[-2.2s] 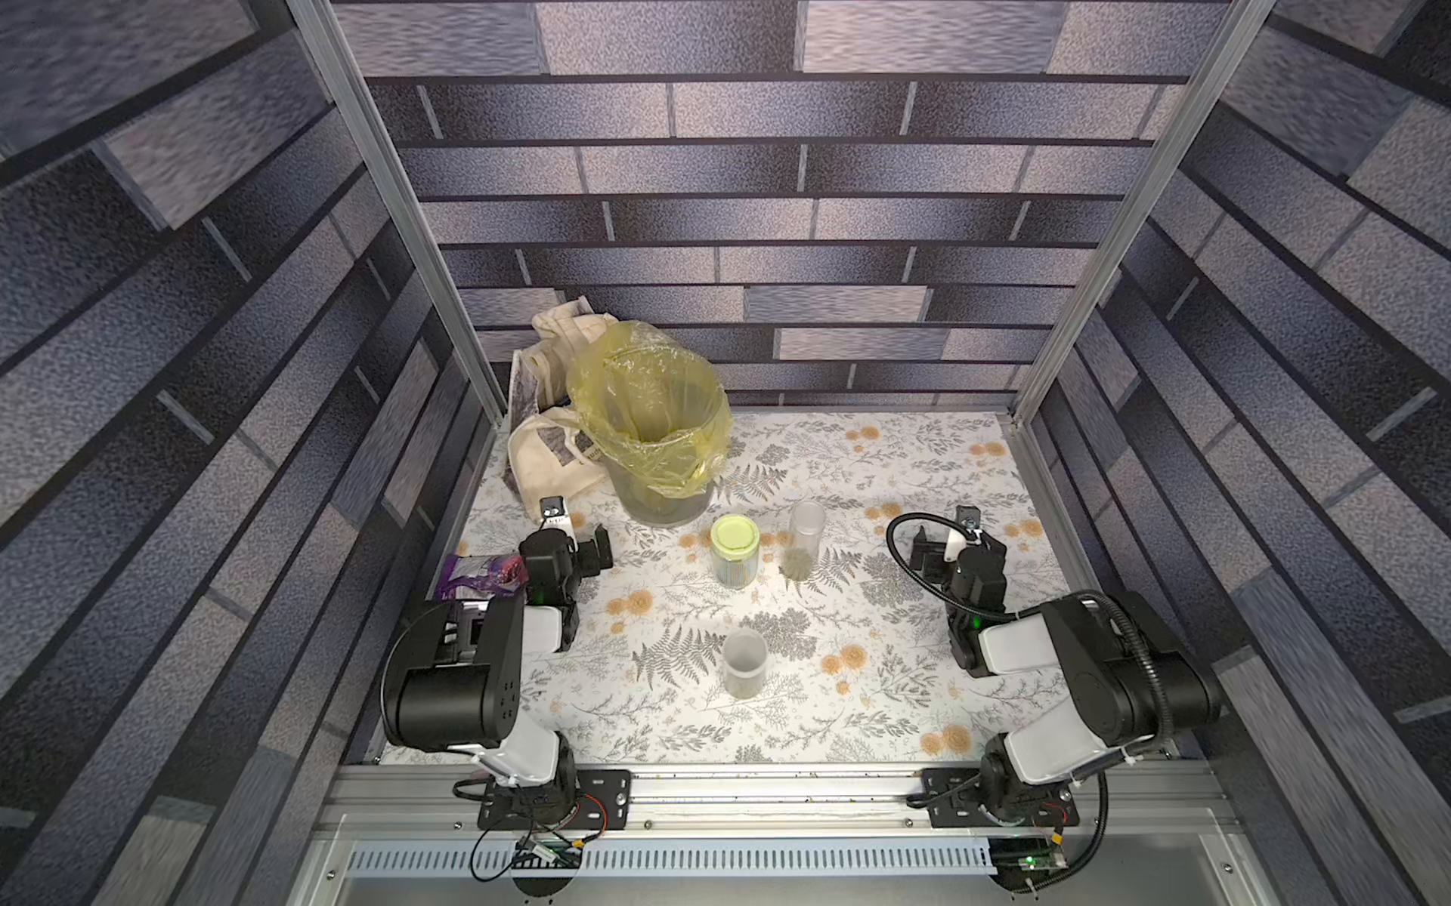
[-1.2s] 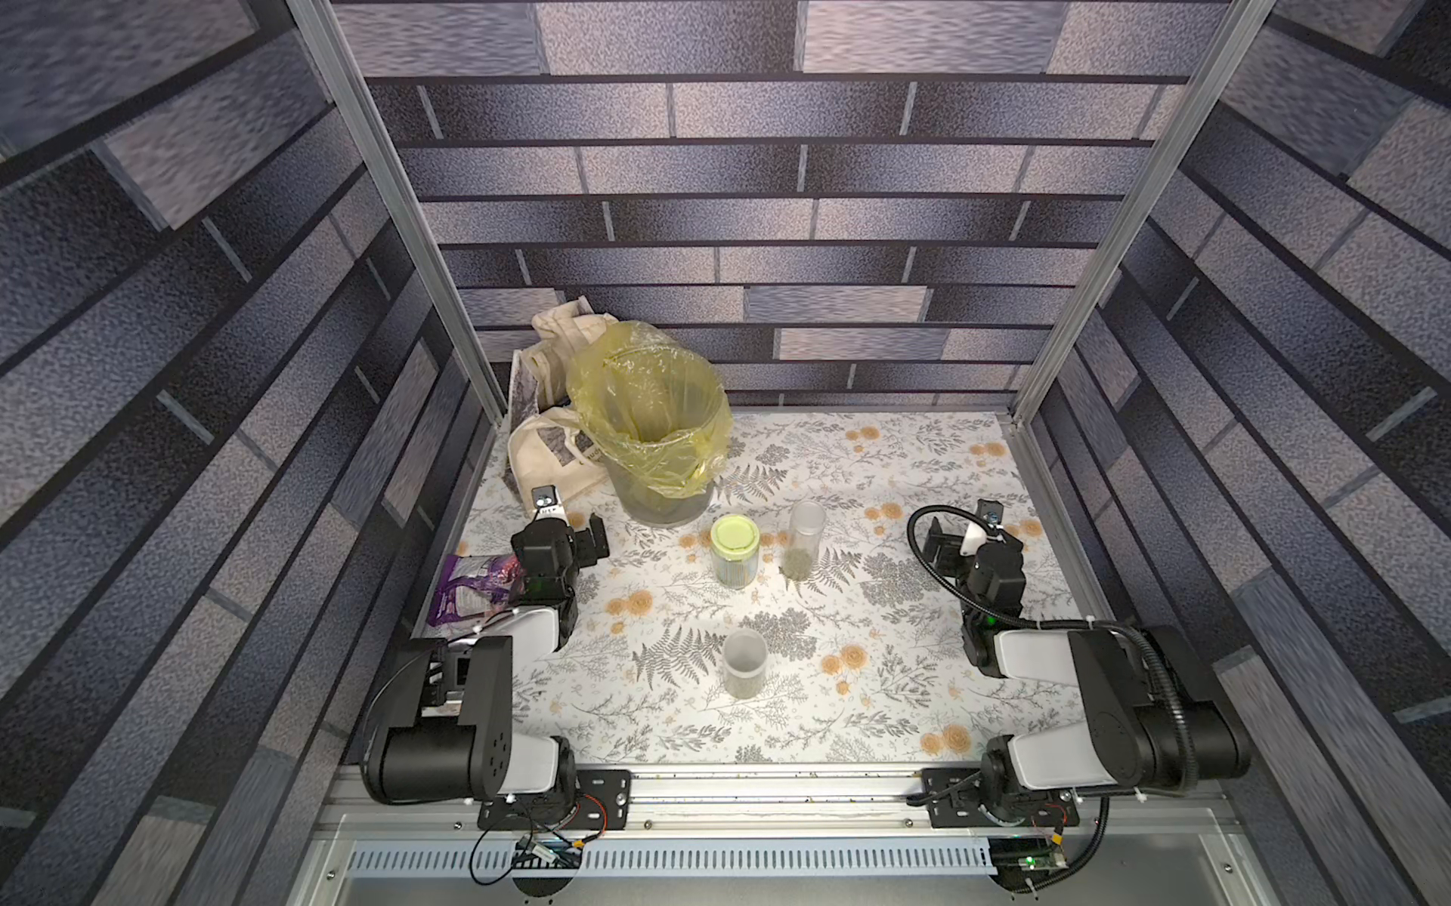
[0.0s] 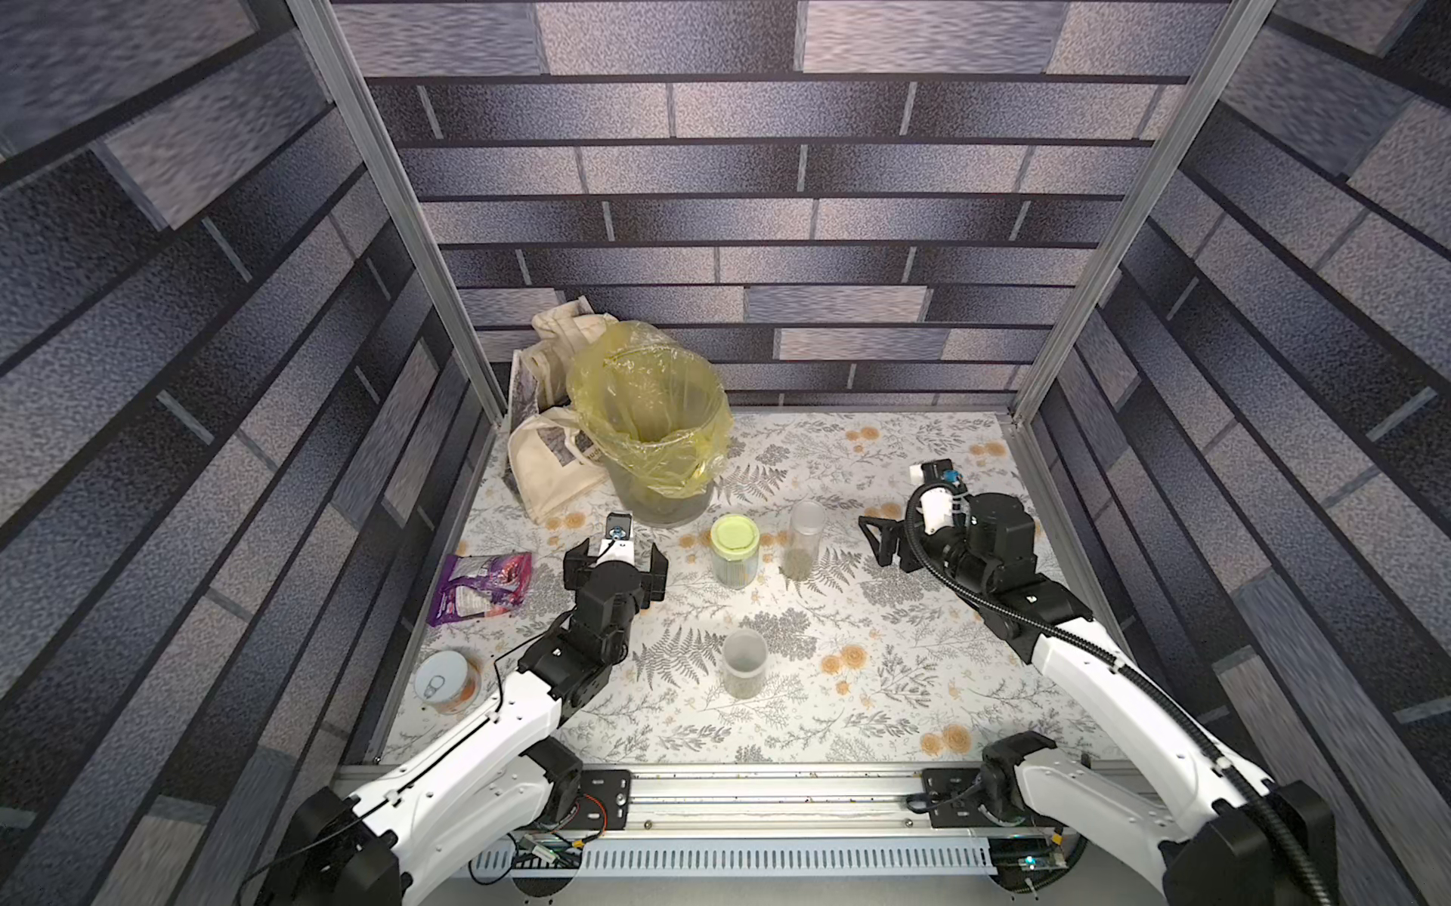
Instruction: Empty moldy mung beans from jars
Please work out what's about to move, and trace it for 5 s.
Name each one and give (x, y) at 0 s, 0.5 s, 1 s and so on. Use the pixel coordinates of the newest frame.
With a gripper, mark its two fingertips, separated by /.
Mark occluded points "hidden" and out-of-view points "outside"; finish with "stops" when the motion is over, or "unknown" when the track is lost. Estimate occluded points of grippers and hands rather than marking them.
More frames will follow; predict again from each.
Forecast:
robot's left gripper: (590, 543)/(652, 548) (602, 544)/(663, 552) (606, 546)/(666, 554) (608, 547)/(668, 555) (610, 548)/(670, 556) (616, 547)/(675, 556) (677, 538)/(731, 567) (761, 531)/(804, 581) (793, 514)/(833, 567) (807, 525)/(830, 559) (803, 529)/(823, 557)
robot's right gripper: (860, 521)/(906, 506) (800, 515)/(840, 494) (784, 526)/(823, 506) (782, 523)/(820, 504) (783, 526)/(813, 512) (800, 522)/(826, 512) (811, 494)/(838, 485) (804, 498)/(828, 487) (802, 509)/(821, 495) stops

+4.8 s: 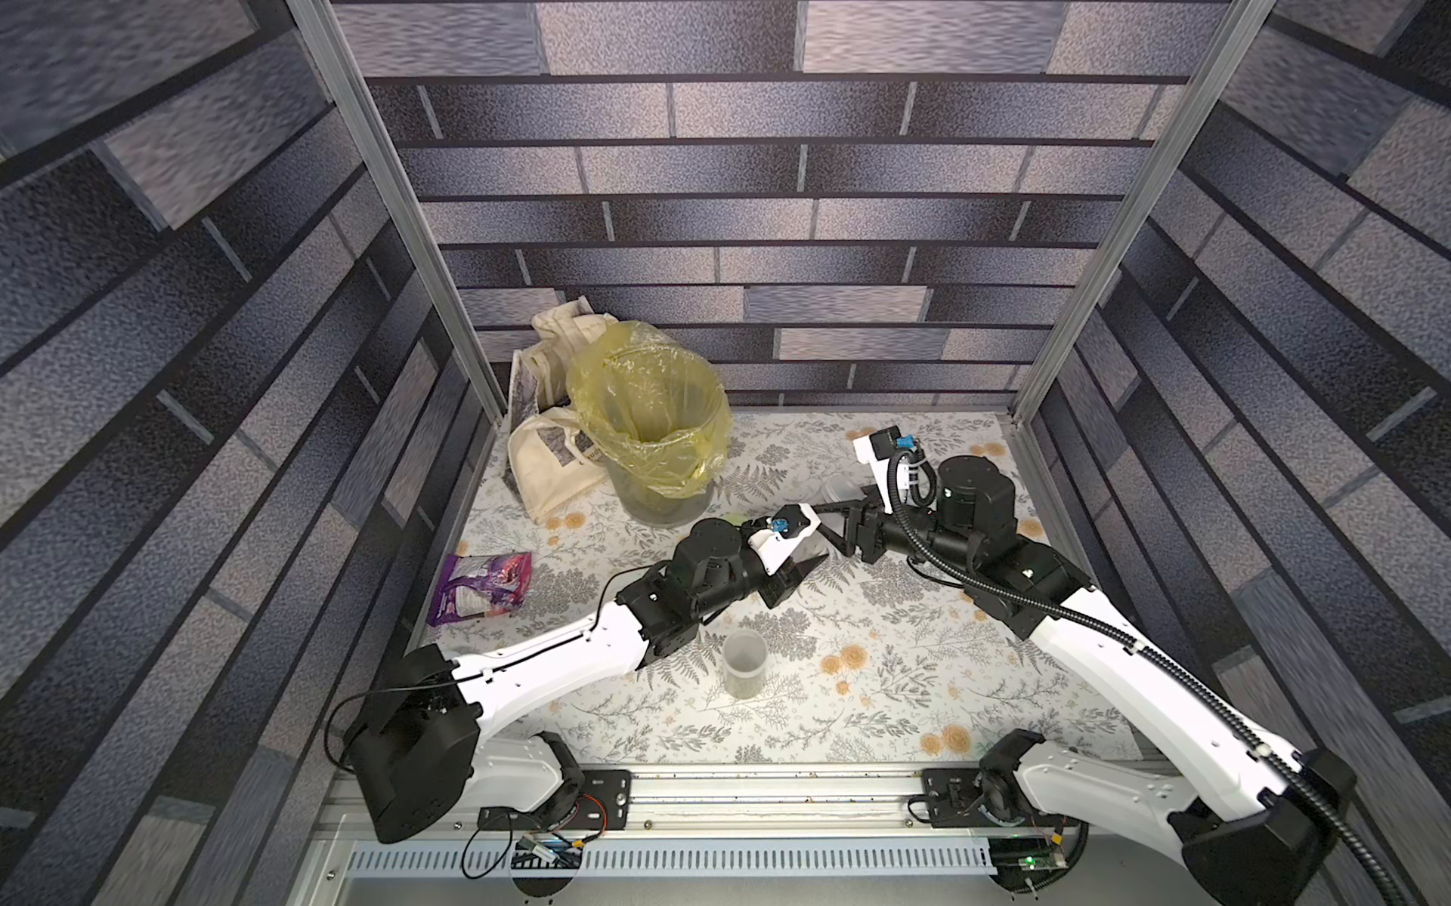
robot's left gripper: (807, 528)/(827, 557) (802, 530)/(822, 559) (795, 519)/(817, 547) (780, 520)/(802, 546) (776, 531)/(799, 556) (775, 534)/(798, 558) (778, 538)/(801, 562) (781, 540)/(803, 565) (782, 541)/(804, 566) (783, 544)/(802, 570) (791, 563)/(807, 593)
robot's right gripper: (801, 514)/(820, 501) (800, 517)/(819, 505) (795, 520)/(821, 504) (828, 526)/(854, 507) (813, 501)/(833, 491) (807, 500)/(824, 493) (799, 499)/(815, 493) stops

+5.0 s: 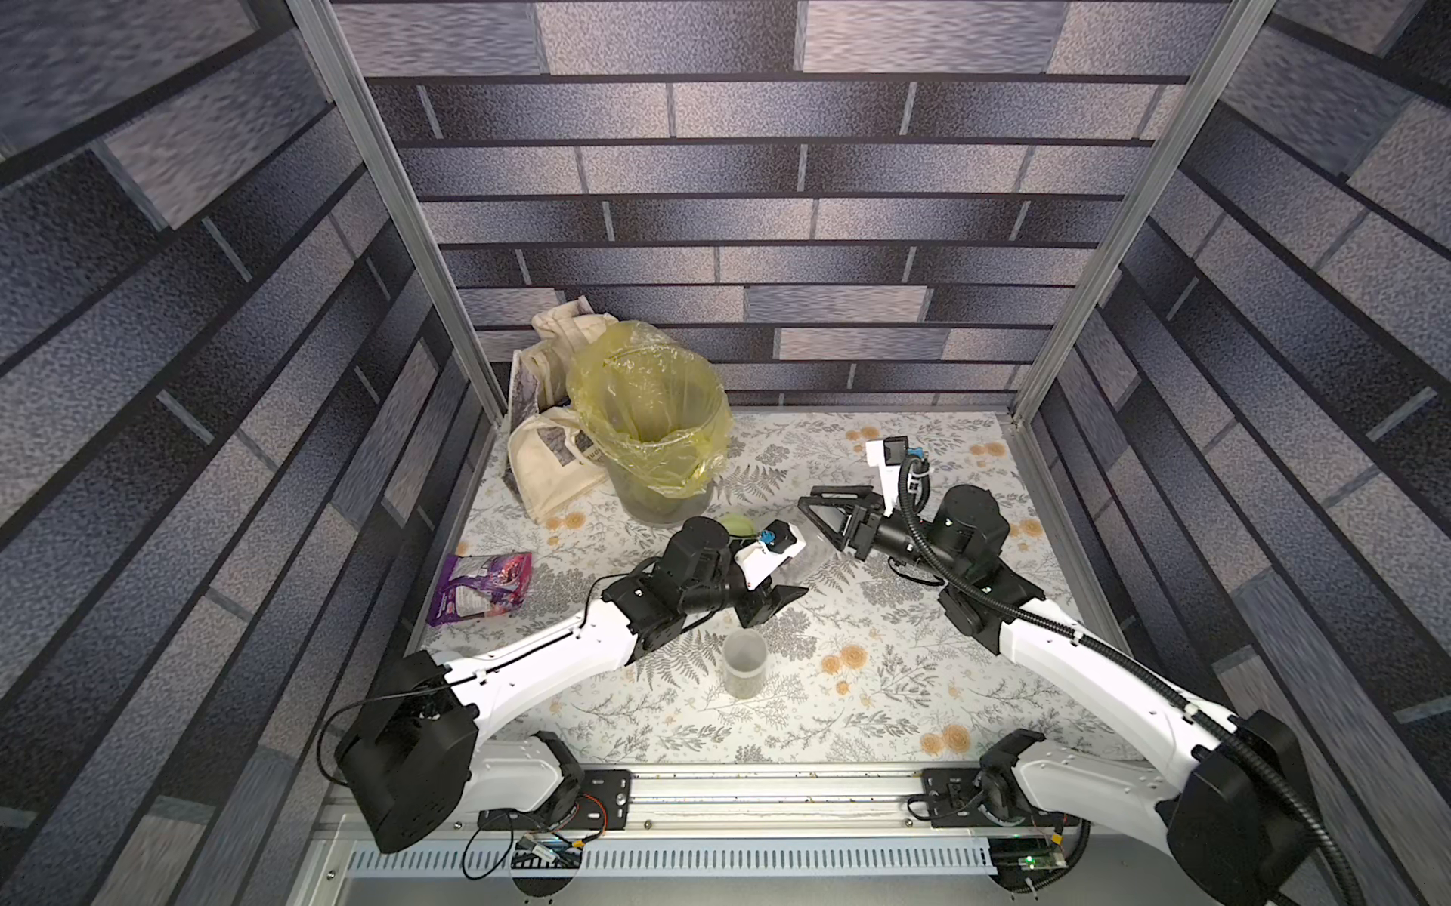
transparent jar lid: (809, 501) (807, 498) (805, 501) (806, 503) (807, 505) (807, 505) (811, 498) (815, 491) (813, 486) (818, 475) (830, 459)
robot's left gripper: (791, 563)/(807, 593) (786, 557)/(803, 585) (779, 545)/(799, 570) (778, 545)/(798, 570) (778, 549)/(797, 576) (781, 553)/(797, 581) (782, 544)/(801, 570) (780, 532)/(802, 557) (779, 530)/(801, 554) (777, 530)/(798, 554) (769, 546)/(788, 570)
robot's right gripper: (800, 501)/(812, 492) (796, 501)/(806, 492) (791, 502)/(801, 493) (794, 497)/(804, 490) (798, 504)/(806, 496) (797, 507)/(805, 499) (803, 499)/(813, 489) (808, 484)/(820, 480) (808, 480)/(819, 477) (804, 476)/(813, 475) (822, 445)/(827, 443)

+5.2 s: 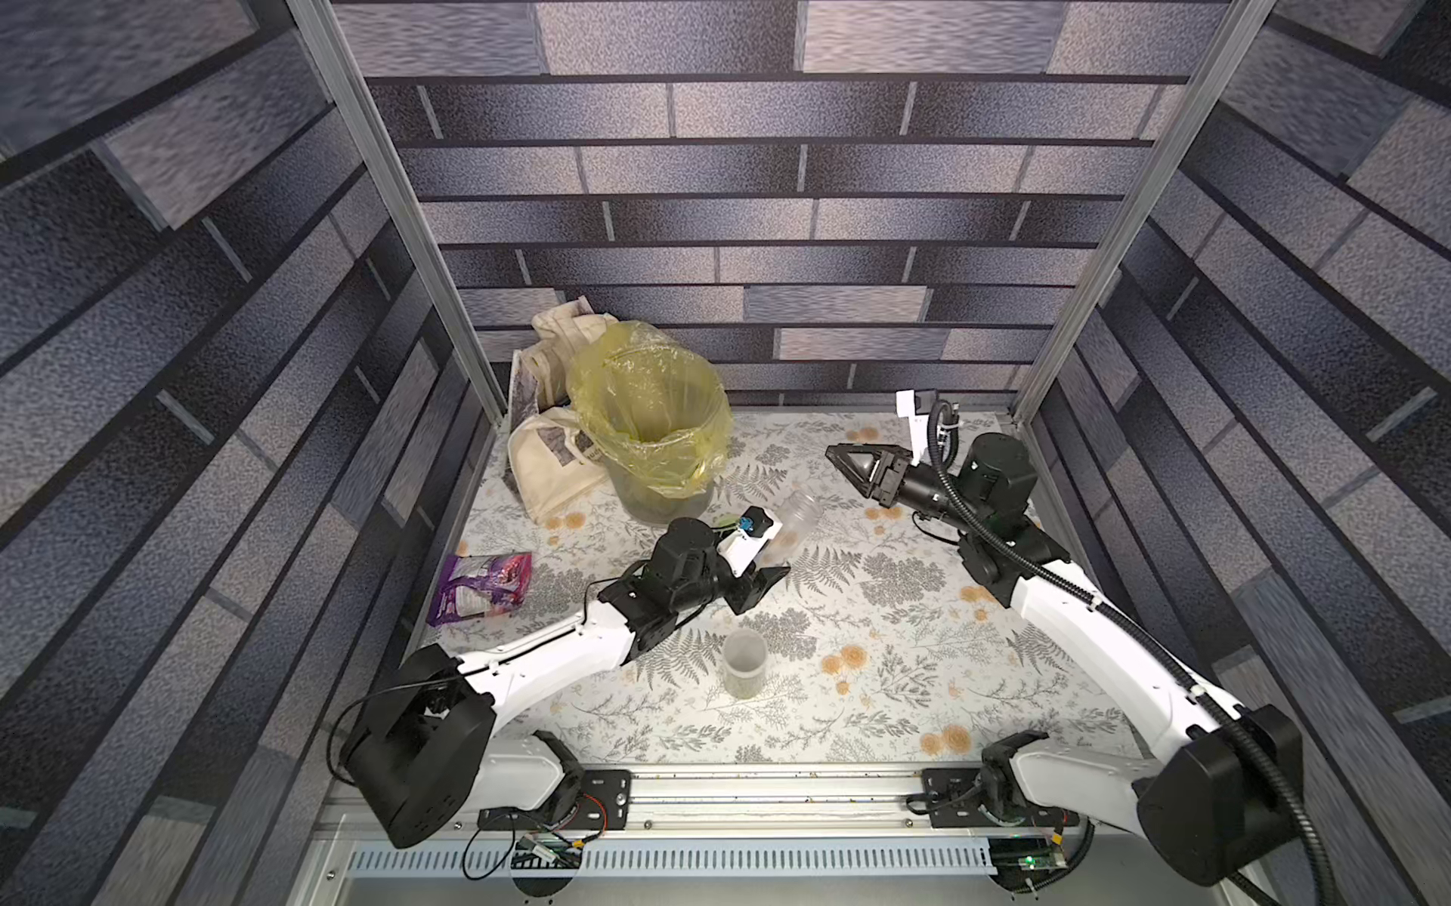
clear jar with mung beans: (780, 535) (782, 537) (782, 537) (784, 540) (787, 540) (795, 514) (804, 504) (814, 506) (823, 511) stops
transparent jar lid: (834, 453) (866, 510) (876, 537) (880, 548) stops
robot's left gripper: (769, 546)/(788, 571) (770, 550)/(789, 575) (770, 549)/(789, 574) (769, 549)/(789, 574) (771, 554)/(791, 580) (779, 529)/(803, 553) (781, 534)/(806, 557) (797, 531)/(821, 553) (809, 534)/(833, 558) stops
robot's right gripper: (828, 450)/(836, 448) (859, 506)/(880, 504) (879, 519)/(903, 522) (875, 520)/(920, 530) (876, 491)/(919, 496) (862, 499)/(895, 495) (853, 502)/(869, 495) (844, 499)/(856, 494) (834, 495)/(845, 491) (820, 491)/(832, 489) (818, 488)/(826, 489)

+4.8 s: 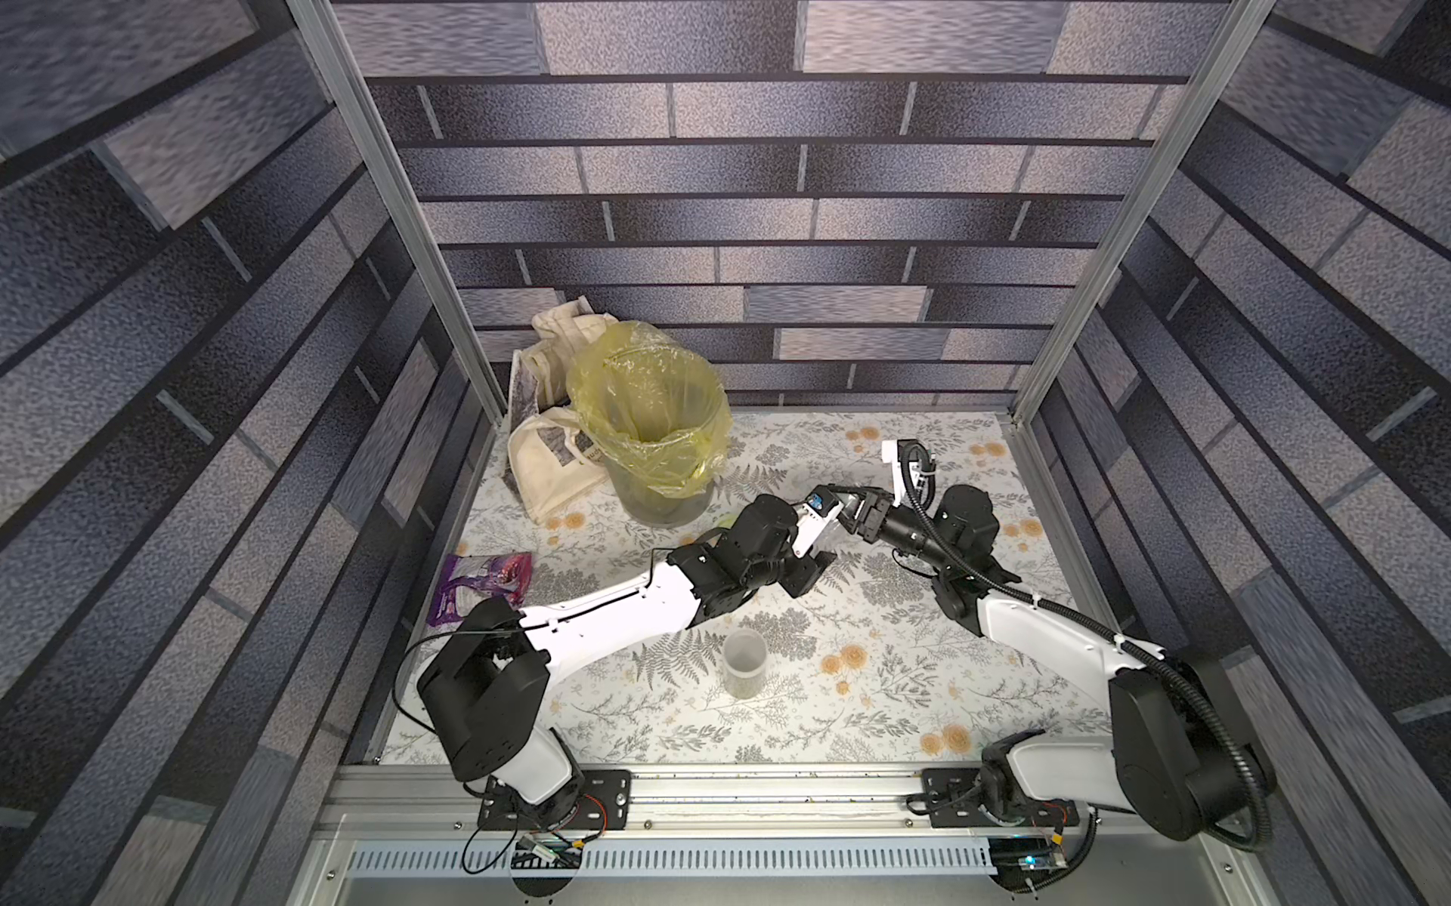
clear jar with mung beans: (828, 519) (828, 523) (814, 510) (808, 504) (810, 499) (812, 495) (812, 494) (809, 492) (803, 486) (787, 470) (702, 427)
robot's left gripper: (811, 534)/(835, 559) (806, 511)/(849, 554) (777, 508)/(818, 542) (772, 487)/(810, 513) (783, 489)/(821, 515) (795, 475)/(829, 502) (803, 477)/(831, 500) (808, 478)/(832, 500) (803, 475)/(827, 494) (774, 472)/(803, 490) (678, 445)/(714, 457)
robot's right gripper: (819, 489)/(828, 488) (819, 481)/(826, 486) (826, 450)/(832, 455) (827, 448)/(833, 455) (831, 442)/(834, 449) (835, 435)/(838, 442) (835, 435)/(837, 444) (835, 434)/(836, 442) (835, 432)/(835, 448) (846, 447)/(864, 458) (856, 487)/(893, 490)

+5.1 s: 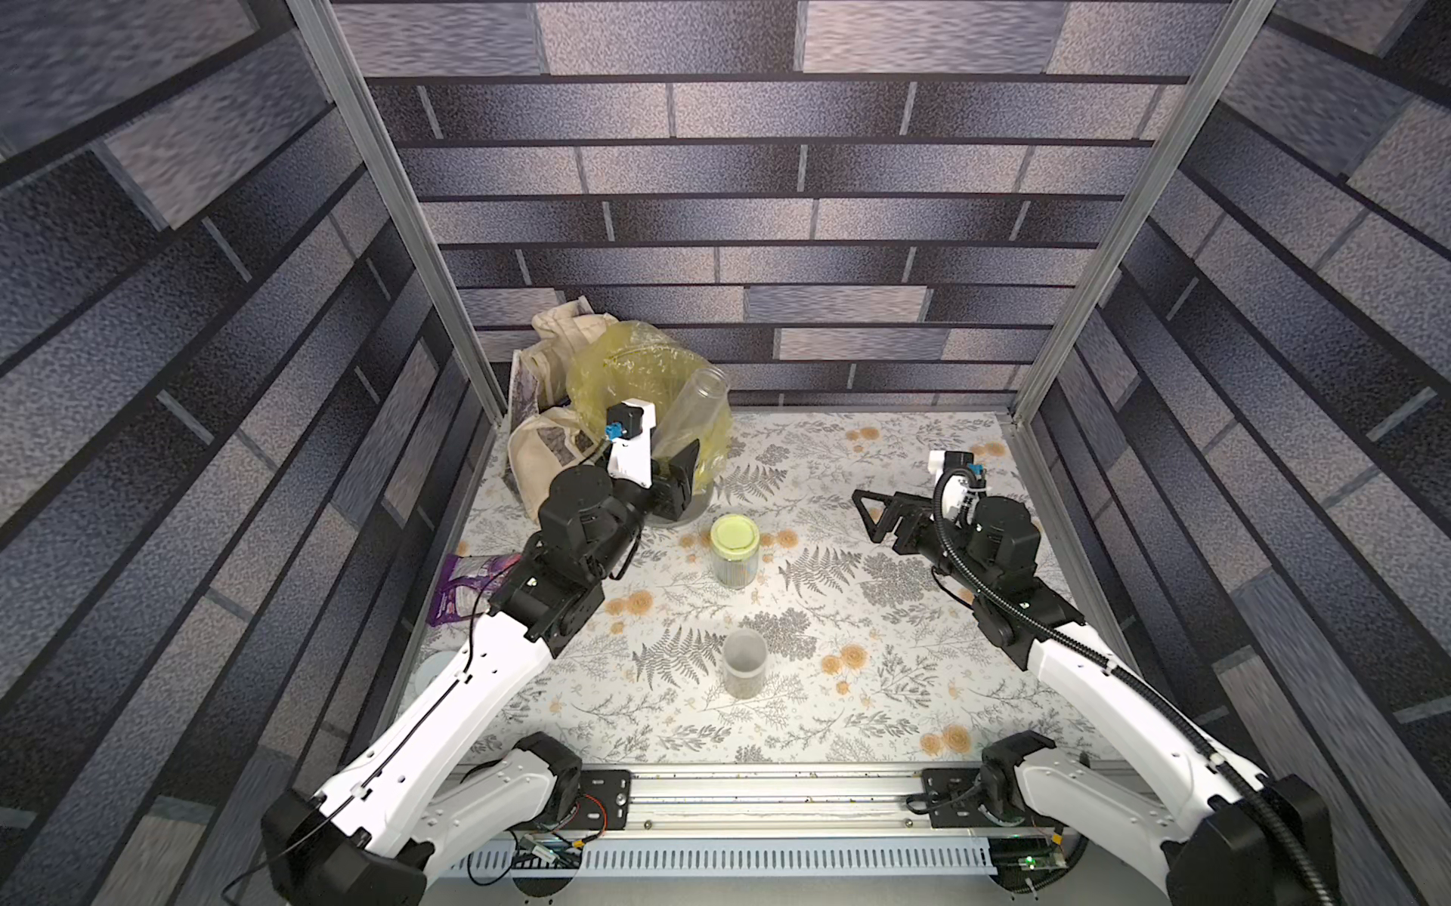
clear jar with mung beans: (689, 421) (635, 394) (632, 385) (660, 403) (671, 416) (650, 392) (655, 397) (650, 394) (645, 390) (652, 396) (657, 401)
robot's left gripper: (662, 435)/(700, 446) (614, 411)/(655, 416) (597, 389)/(635, 394) (627, 417)/(661, 424) (629, 407)/(661, 427) (614, 400)/(651, 408) (637, 414)/(670, 430) (654, 412)/(685, 433) (605, 392)/(643, 395) (605, 404)/(642, 404) (597, 410)/(633, 411)
robot's right gripper: (855, 493)/(893, 495) (865, 508)/(910, 509) (864, 518)/(909, 520) (866, 521)/(912, 524) (866, 522)/(912, 525) (866, 526)/(912, 529) (863, 529)/(908, 531) stops

